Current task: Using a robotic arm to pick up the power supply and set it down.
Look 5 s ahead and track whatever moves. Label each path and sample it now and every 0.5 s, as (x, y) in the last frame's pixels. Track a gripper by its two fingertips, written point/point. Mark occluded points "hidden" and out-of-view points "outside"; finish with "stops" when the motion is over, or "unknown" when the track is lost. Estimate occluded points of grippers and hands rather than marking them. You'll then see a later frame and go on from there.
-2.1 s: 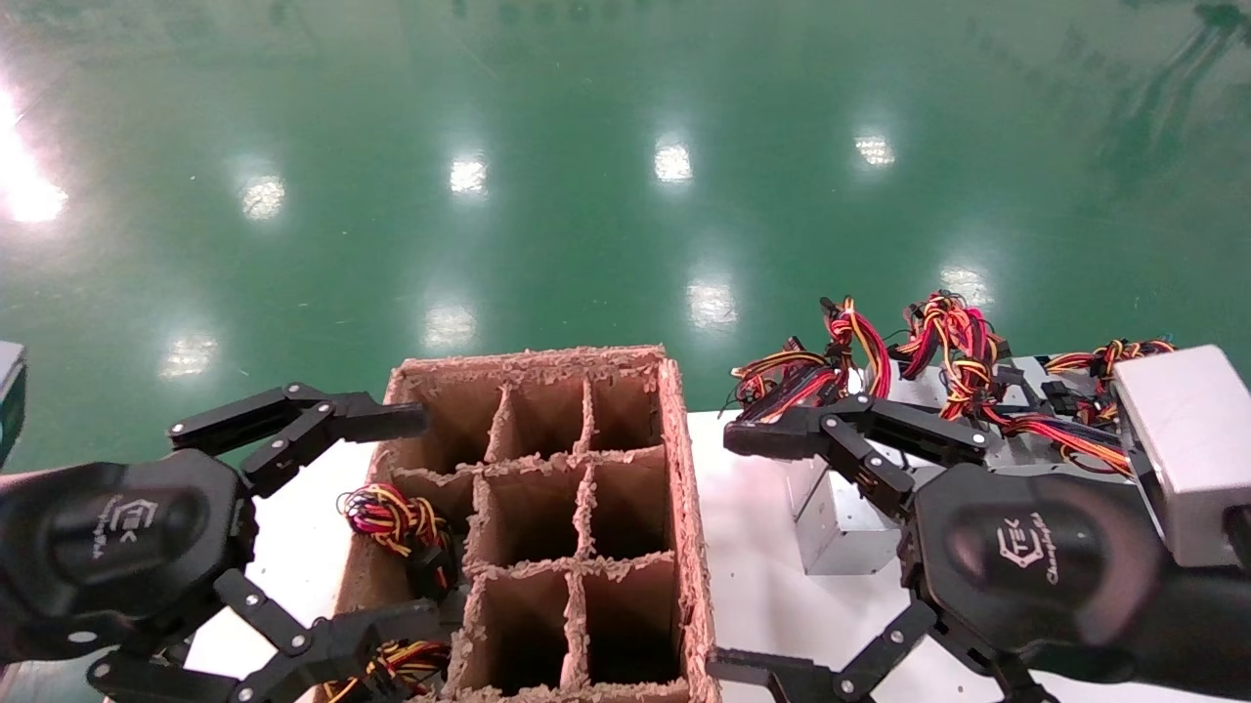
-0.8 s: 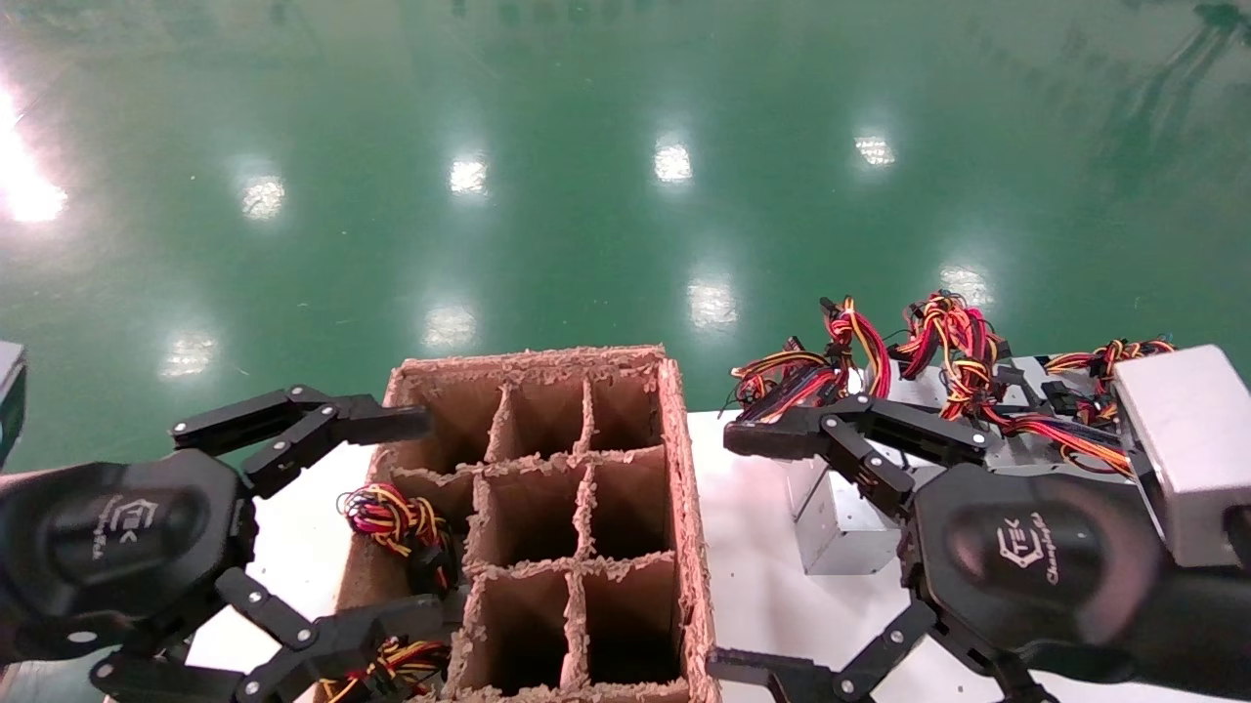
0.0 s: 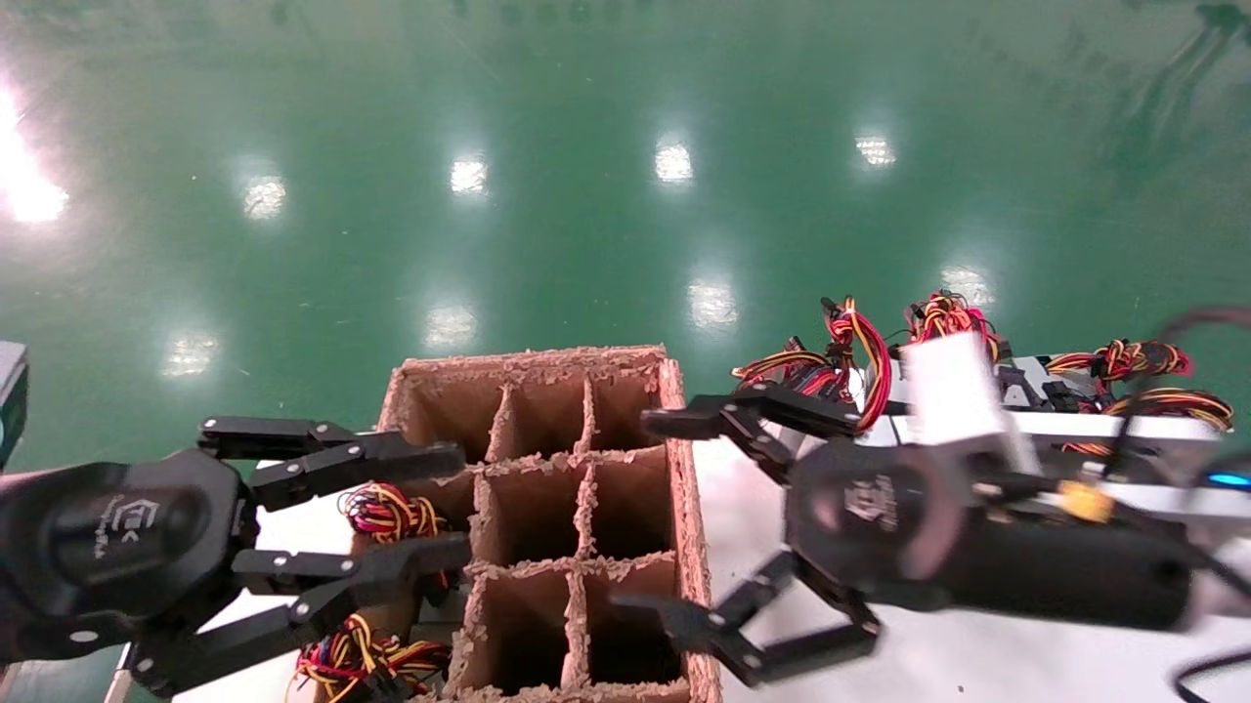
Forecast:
grey power supply with coloured cables: (424, 566) (424, 566) (424, 566) (424, 566) (424, 566) (424, 566) (426, 566) (428, 559) (430, 513) (455, 406) (569, 227)
robot's left gripper: (458, 562)/(455, 457) (467, 521)/(466, 490) (468, 510)/(467, 501) stops
robot's right gripper: (625, 619)/(643, 472) (510, 582)/(537, 460) (396, 575)/(434, 466) (350, 608)/(392, 502) (340, 591)/(382, 500) (339, 570)/(368, 513) (340, 560)/(350, 540) (337, 531)/(342, 521) (341, 422)/(347, 414) (377, 200)/(384, 197) outside

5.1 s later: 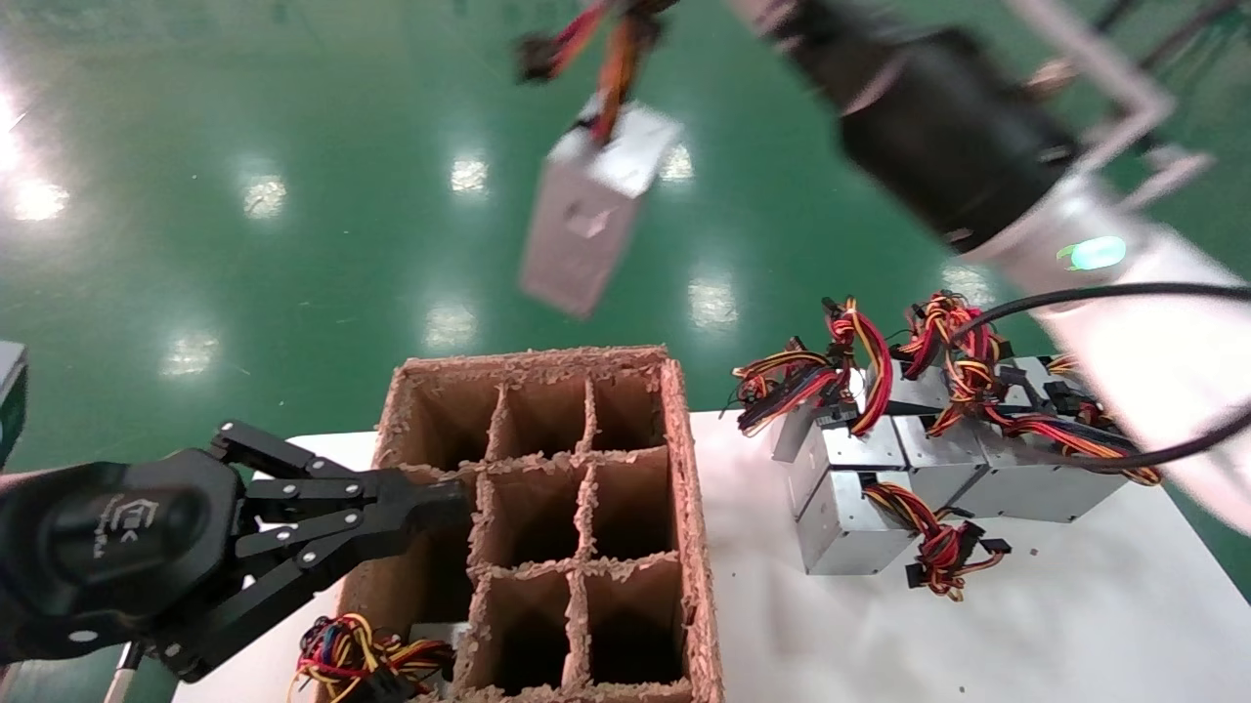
grey power supply with coloured cables: (592, 191) (893, 174) (968, 290) (1043, 407) (1118, 523) (1080, 519) (1041, 515) (1007, 510) (989, 503) (977, 496) (966, 491)
robot's right gripper: outside outside outside outside outside outside (1176, 396)/(1182, 396) (1074, 400)/(1079, 401) (1025, 385)/(1029, 387) (995, 367)/(1000, 369) (990, 375)/(995, 377)

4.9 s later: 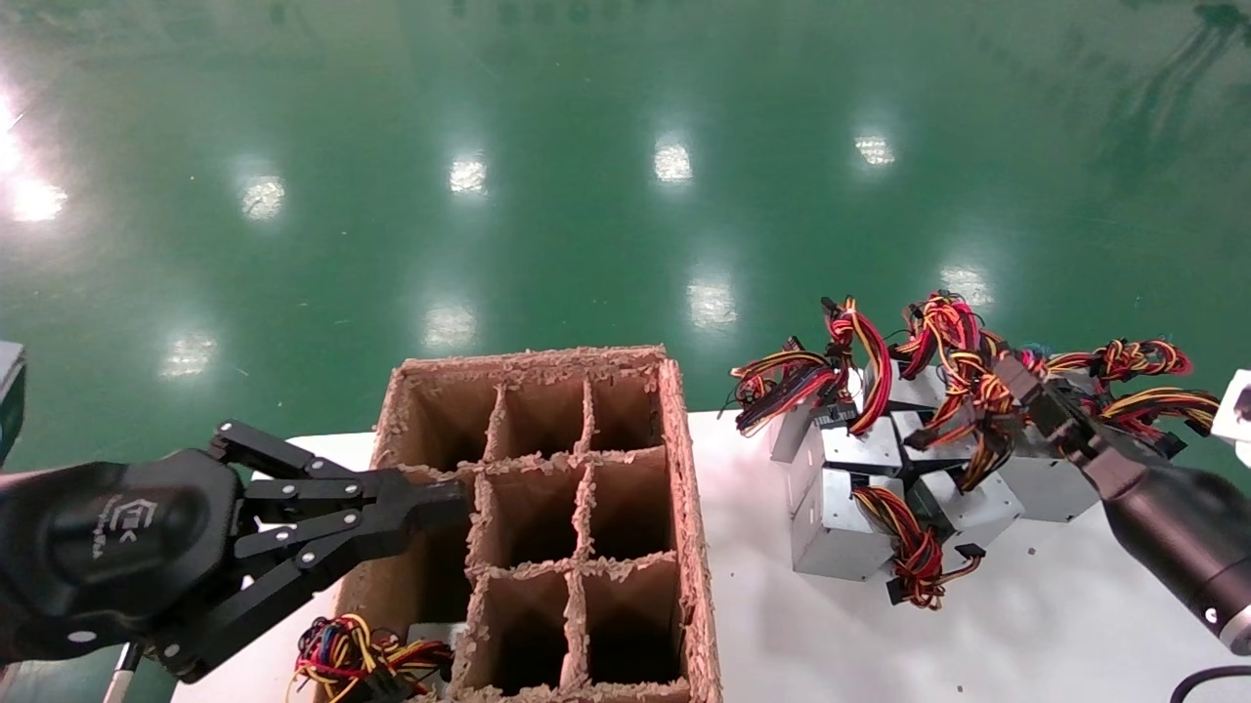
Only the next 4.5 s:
robot's left gripper: (468, 510)/(467, 501) (468, 510)/(467, 501) (468, 510)/(467, 501) (468, 510)/(467, 501) (468, 510)/(467, 501) (468, 510)/(467, 501) (468, 510)/(467, 501) (468, 511)/(467, 500) (466, 532)/(464, 481) (452, 576)/(449, 447)
robot's right gripper: (991, 372)/(995, 373) (991, 376)/(997, 378) (998, 344)/(1018, 348) (972, 340)/(1014, 348) (920, 363)/(973, 372) (924, 352)/(979, 359) (883, 285)/(936, 275) (817, 301)/(868, 259) (753, 394)/(796, 304) (720, 565)/(742, 416)

